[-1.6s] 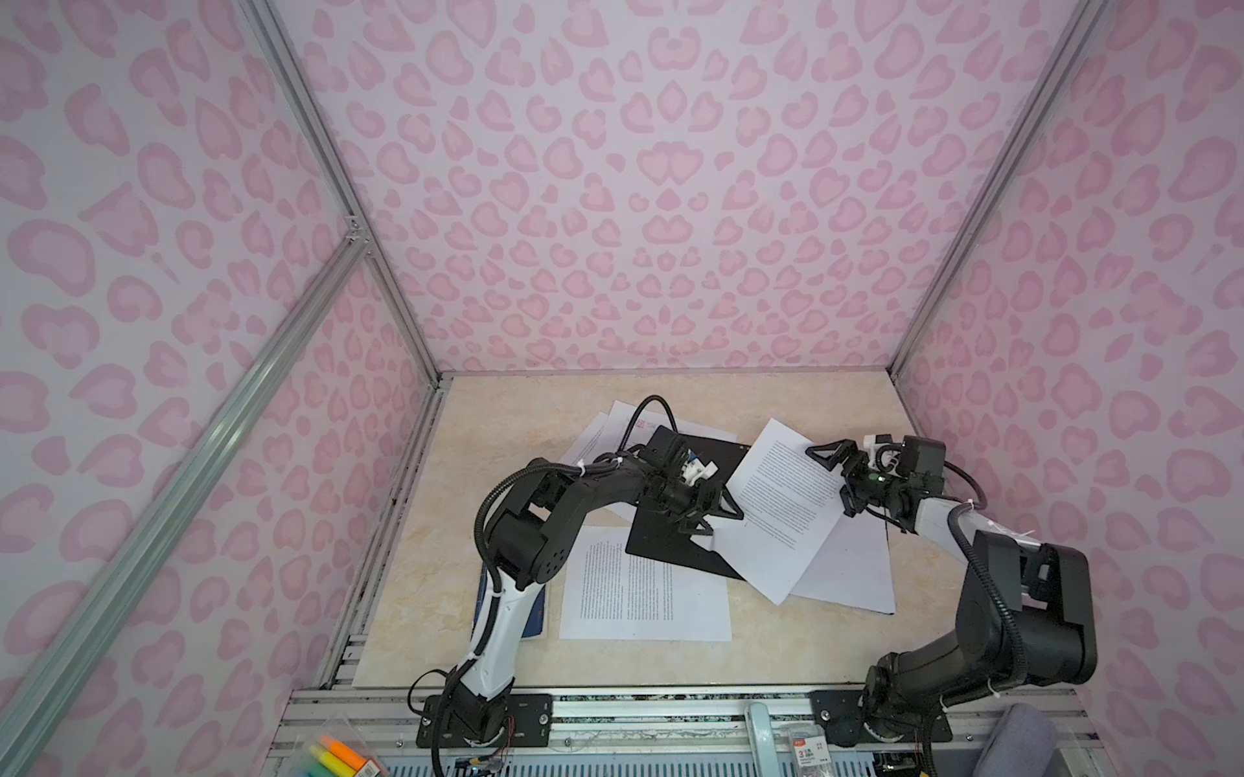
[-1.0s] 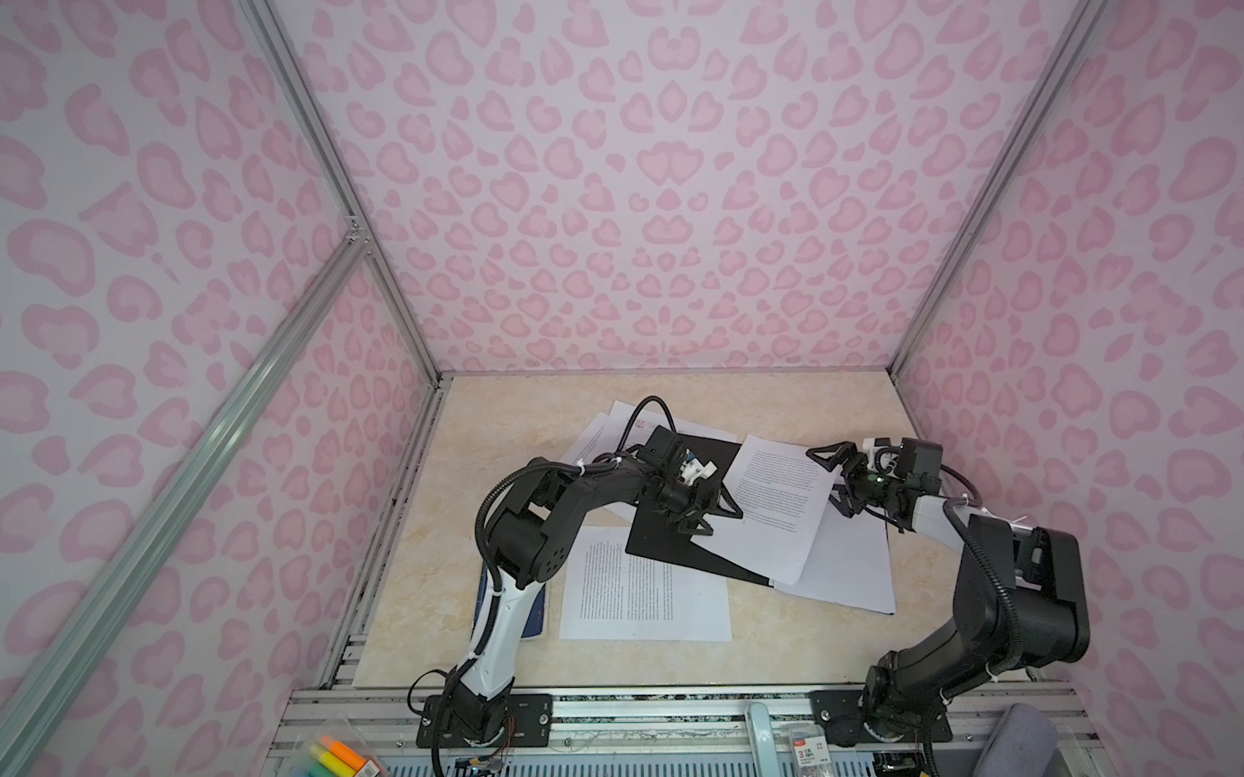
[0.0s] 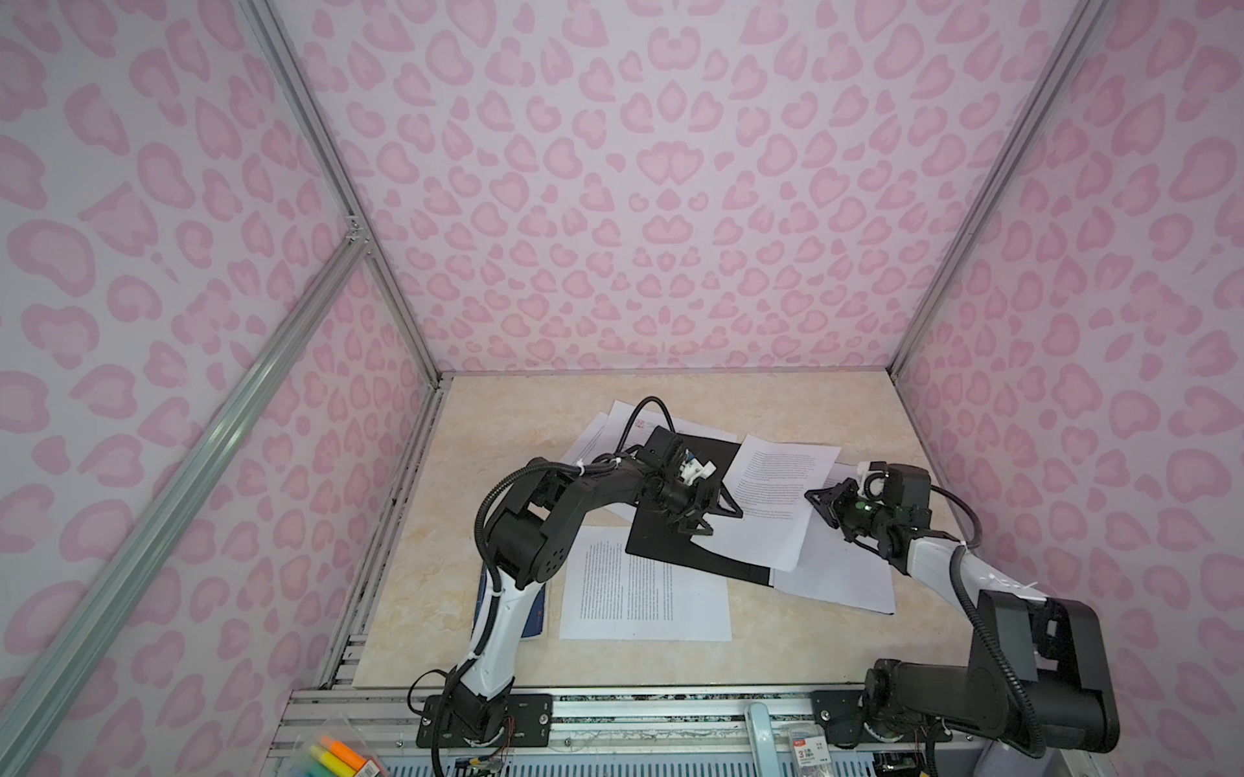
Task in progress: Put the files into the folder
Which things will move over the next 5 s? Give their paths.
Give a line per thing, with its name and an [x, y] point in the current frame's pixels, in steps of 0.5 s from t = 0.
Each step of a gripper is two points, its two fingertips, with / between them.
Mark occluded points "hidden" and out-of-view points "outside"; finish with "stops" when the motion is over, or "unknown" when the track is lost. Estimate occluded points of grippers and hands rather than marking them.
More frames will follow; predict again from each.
printed text sheet: [770, 503] [801, 510] [833, 517] [849, 521] [834, 526] stops
robot's left gripper: [712, 533]/[740, 517] [706, 483]/[739, 474] [652, 510]/[686, 519] [648, 511]/[682, 521] [648, 513]/[682, 522] [648, 514]/[682, 522] [648, 514]/[683, 522] [649, 515]/[683, 523] [646, 514]/[681, 521] [587, 504]/[625, 492] [576, 469]/[608, 444]
robot's right gripper: [806, 493]/[807, 494] [840, 446]/[841, 447] [886, 482]/[887, 483] [888, 497]/[890, 497] [875, 507]/[877, 507] [871, 509]/[872, 509] [869, 512]/[870, 513] [866, 518]/[867, 519] [853, 505]/[897, 528] [844, 462]/[885, 489] [723, 469]/[741, 471]

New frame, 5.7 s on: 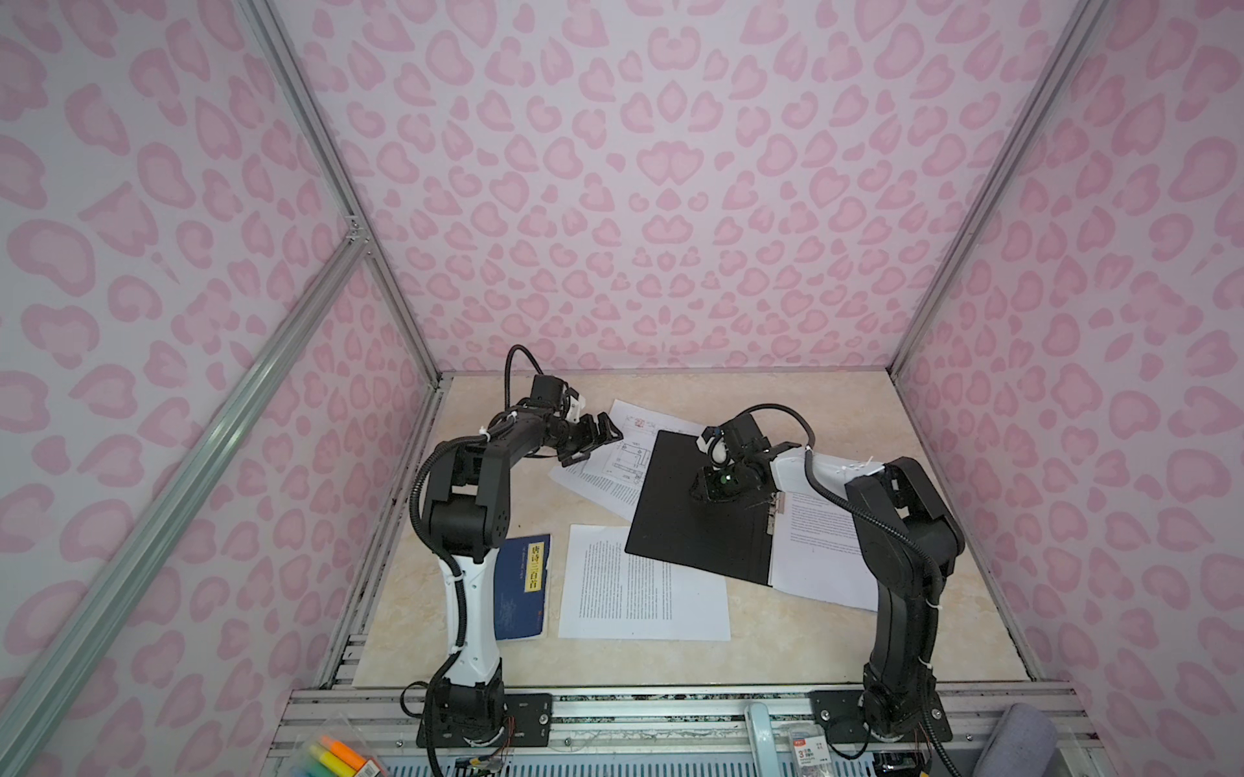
robot's left gripper: [592, 454]/[622, 436] [603, 447]/[626, 424] [606, 423]/[626, 402] [609, 426]/[621, 413] [611, 435]/[620, 425] [611, 433]/[628, 419] [610, 425]/[628, 411] [615, 425]/[622, 420] [611, 427]/[612, 426] [588, 422]/[588, 421] [590, 426]/[590, 425]
robot's right gripper: [689, 495]/[701, 494] [682, 493]/[692, 493] [675, 492]/[684, 493] [675, 492]/[683, 493] [676, 492]/[685, 493] [675, 491]/[684, 494] [675, 491]/[683, 494] [675, 490]/[683, 494] [688, 451]/[713, 464] [702, 423]/[721, 438] [694, 428]/[711, 444]

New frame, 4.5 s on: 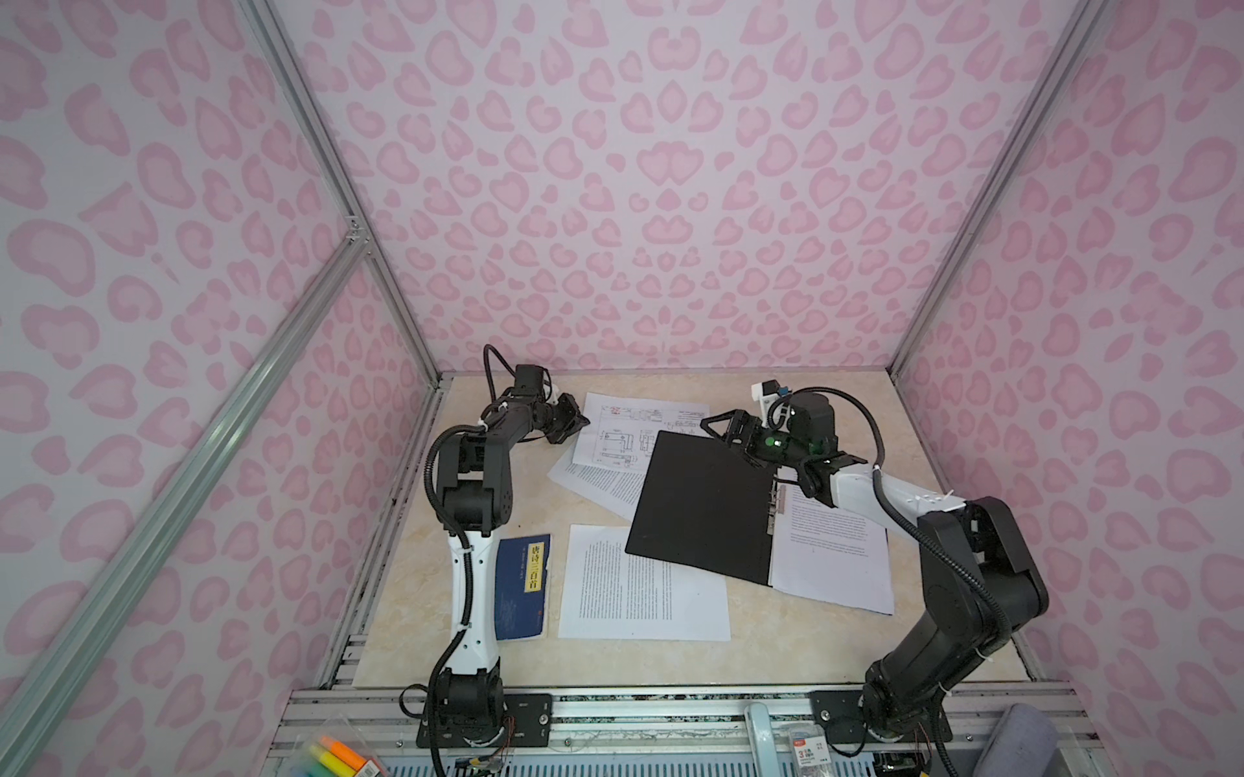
technical drawing sheet: [643, 437] [643, 435] [641, 435] [570, 360] [591, 375] [641, 369] [653, 361] [668, 364] [667, 359] [662, 353] [656, 372]
robot's left gripper: [589, 422]/[590, 421] [589, 425]/[590, 423] [584, 428]/[585, 427] [547, 352]/[549, 352] [570, 333]/[571, 332] [627, 332]/[628, 331] [643, 344]/[644, 343] [639, 359]/[640, 358] [645, 347]/[646, 346] [655, 333]/[655, 332] [641, 352]/[641, 351]
robot's right gripper: [702, 423]/[720, 438] [696, 428]/[712, 444] [680, 444]/[697, 457] [666, 460]/[684, 471] [692, 436]/[705, 454] [708, 419]/[705, 447] [714, 398]/[696, 428] [704, 396]/[683, 423] [689, 396]/[668, 425] [687, 396]/[666, 424] [693, 395]/[676, 416]

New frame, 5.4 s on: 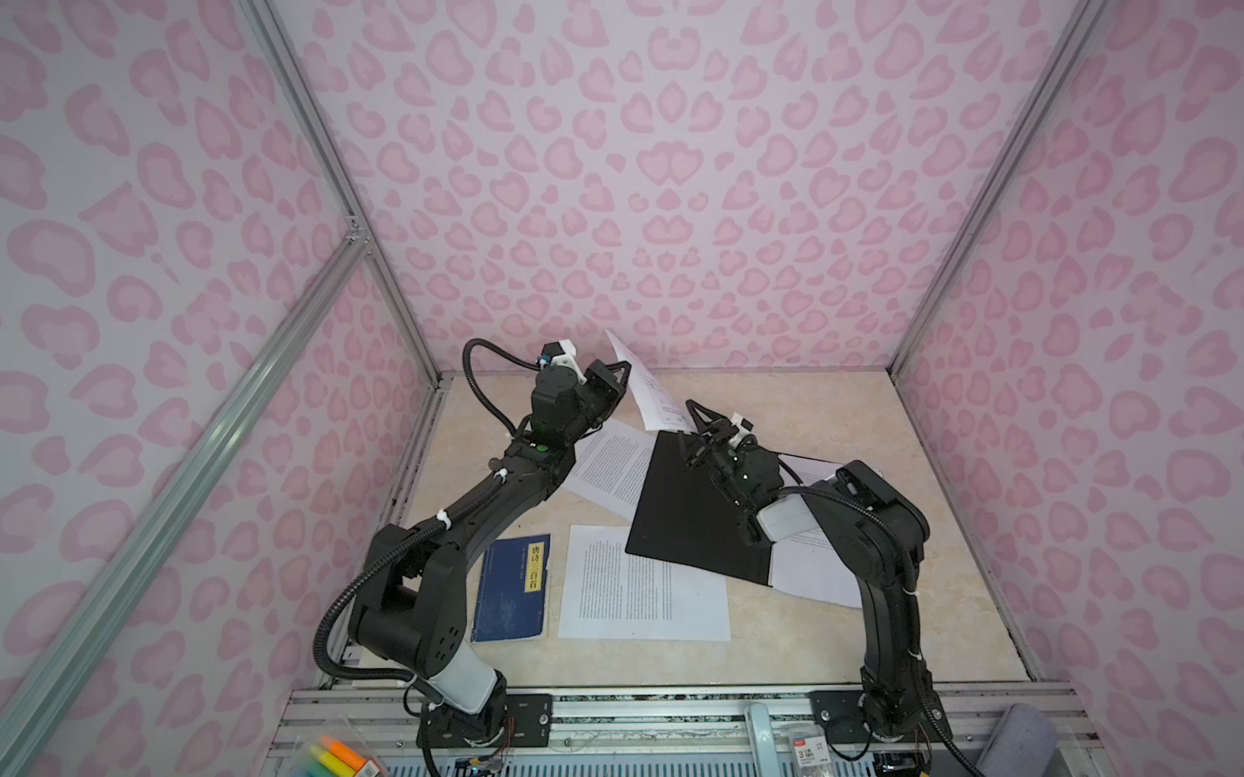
technical drawing sheet: [651, 392] [637, 399] [649, 392] [758, 441] [812, 517] [838, 528] stops
robot's left gripper: [627, 364]/[628, 363] [608, 380]/[611, 376] [527, 411]/[558, 386] [559, 473]/[598, 468] [585, 489]/[623, 497] stops
robot's right gripper: [689, 401]/[678, 415] [678, 409]/[678, 410] [674, 380]/[674, 380] [775, 438]/[776, 438] [835, 511]/[836, 511] [864, 519]/[866, 519] [851, 517]/[852, 517] [849, 526]/[851, 527] [849, 524]/[851, 524] [849, 524]/[851, 524] [836, 518]/[886, 524]

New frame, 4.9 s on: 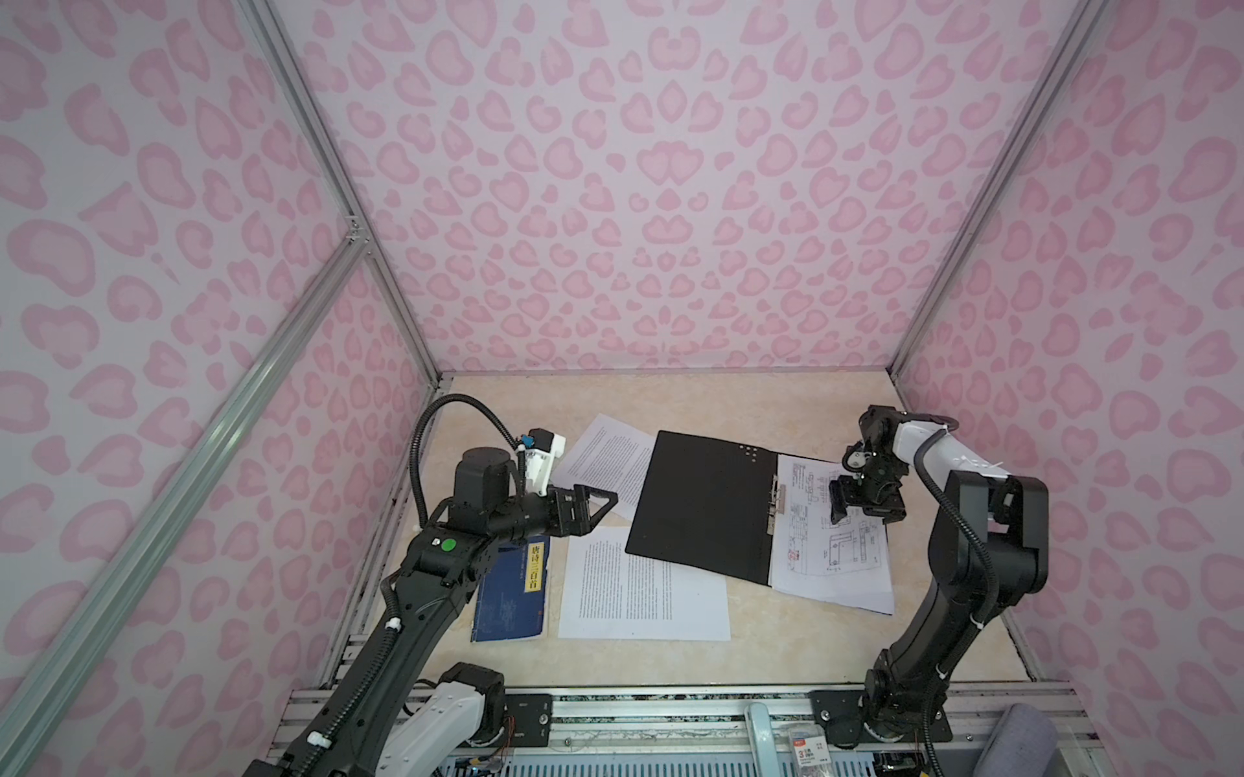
printed text sheet: [622, 472] [622, 472] [622, 472] [622, 472] [622, 472] [622, 472] [622, 470] [611, 448] [578, 397] [613, 389] [706, 405]
robot's left gripper: [581, 496]/[615, 497] [558, 492]/[597, 485] [558, 501]/[591, 476] [587, 493]/[615, 466] [592, 503]/[616, 473] [601, 501]/[621, 467] [607, 491]/[620, 466] [605, 476]/[606, 475] [564, 407]/[565, 406] [618, 384]/[620, 384] [711, 397]/[712, 396]
robot's right gripper: [835, 522]/[873, 525] [869, 468]/[924, 482] [806, 439]/[835, 451] [697, 482]/[706, 481] [683, 498]/[692, 495] [678, 500]/[686, 498] [671, 500]/[679, 497] [663, 498]/[672, 496] [677, 471]/[699, 470] [732, 414]/[753, 421] [749, 388]/[755, 401]

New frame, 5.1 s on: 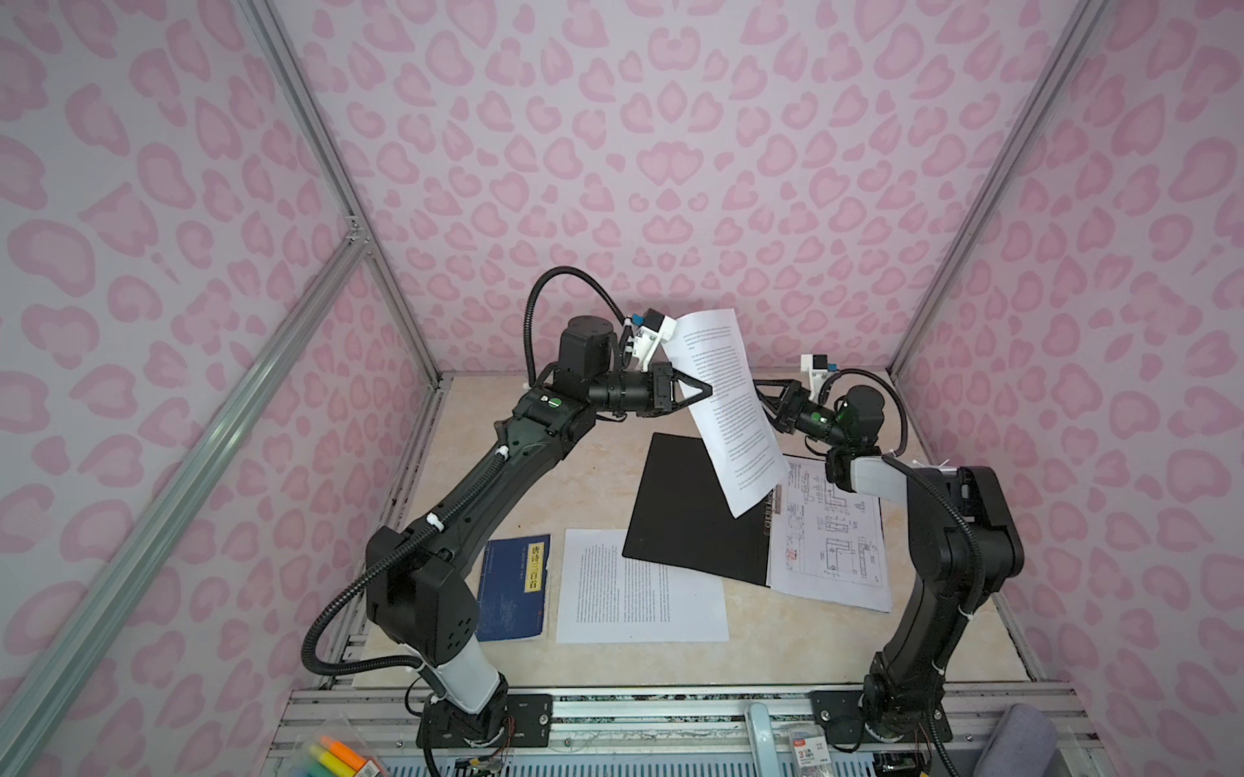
printed text sheet: [725, 408] [715, 404] [706, 402] [699, 402] [696, 406] [766, 420] [816, 505] [826, 513] [838, 521] [828, 523] [824, 523]
robot's left gripper: [711, 391]/[712, 391] [688, 387]/[689, 386] [678, 387]/[678, 386] [675, 384]/[676, 383] [658, 387]/[668, 377] [607, 439]/[637, 440] [592, 483]/[628, 495] stops
robot's right gripper: [749, 383]/[752, 397] [759, 366]/[747, 376] [746, 376]/[740, 382] [736, 389]/[735, 392] [739, 390]/[739, 390] [807, 400]/[807, 400] [856, 475]/[856, 476] [877, 496]/[877, 497] [882, 504]/[883, 505] [870, 505]/[871, 505] [868, 510]/[869, 510]

